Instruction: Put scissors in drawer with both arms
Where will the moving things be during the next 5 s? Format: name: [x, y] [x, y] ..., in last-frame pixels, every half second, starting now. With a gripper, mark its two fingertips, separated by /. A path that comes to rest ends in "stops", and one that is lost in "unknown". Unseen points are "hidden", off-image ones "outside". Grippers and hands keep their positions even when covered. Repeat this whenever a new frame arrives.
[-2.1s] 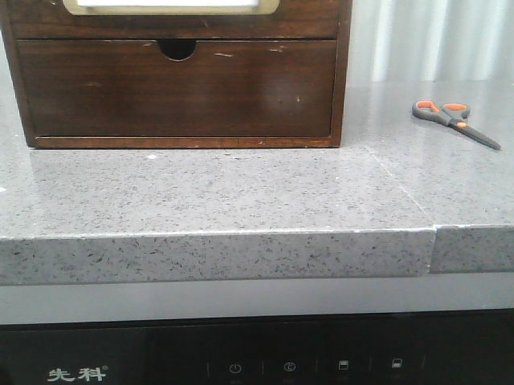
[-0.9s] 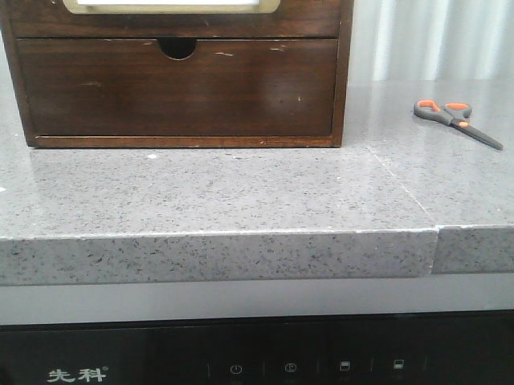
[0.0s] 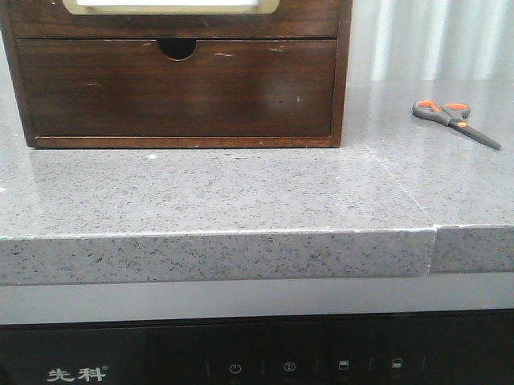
wooden drawer with white handle: [173, 14] [173, 14] [173, 14] [173, 14] [173, 14] [173, 14] [173, 14] [174, 14] [182, 14] [188, 20] [194, 28]
left gripper: outside outside outside outside outside [84, 35]/[80, 0] [108, 22]/[105, 0] [110, 17]/[107, 0] [60, 10]/[58, 0] [26, 19]/[24, 0] [7, 36]/[4, 0]

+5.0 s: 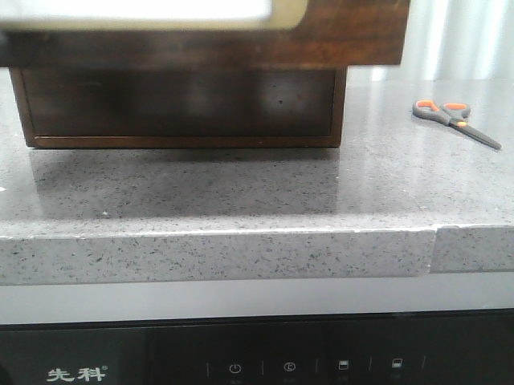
wooden drawer with white handle: [194, 29] [197, 41] stops
left gripper: [5, 38]/[2, 0] [9, 7]/[0, 0] outside outside outside outside outside outside outside outside outside
right gripper: outside outside outside outside outside outside outside outside [463, 110]/[503, 108] [459, 123]/[492, 121] [457, 132]/[484, 130]

